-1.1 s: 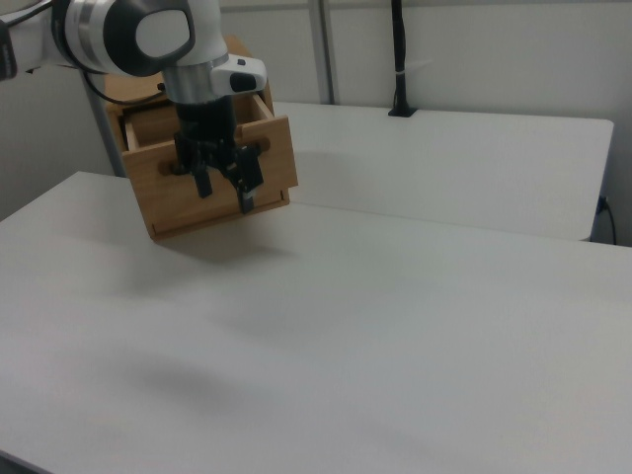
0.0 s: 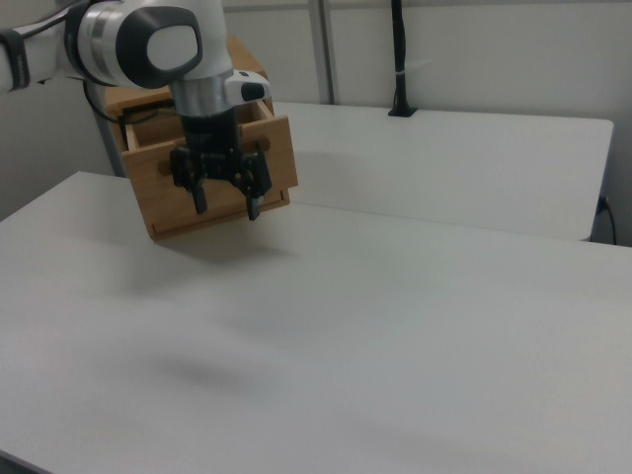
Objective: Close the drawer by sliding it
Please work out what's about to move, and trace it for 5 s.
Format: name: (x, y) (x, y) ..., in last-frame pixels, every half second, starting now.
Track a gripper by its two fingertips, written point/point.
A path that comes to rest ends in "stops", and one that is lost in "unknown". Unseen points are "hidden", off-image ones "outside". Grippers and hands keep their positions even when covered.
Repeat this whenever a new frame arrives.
wooden drawer with dark handle: (207, 158) (207, 158) (207, 158) (205, 153) (202, 145) (199, 137) (197, 129) stops
gripper: (254, 218)/(207, 211) (240, 220)/(212, 223) (236, 196)/(235, 196) (229, 180)/(229, 180) (228, 165)/(228, 165) (210, 154)/(210, 154) (205, 144)/(205, 144) (200, 142)/(199, 142) (205, 140)/(197, 142) (216, 186)/(191, 185) (208, 207)/(163, 197)

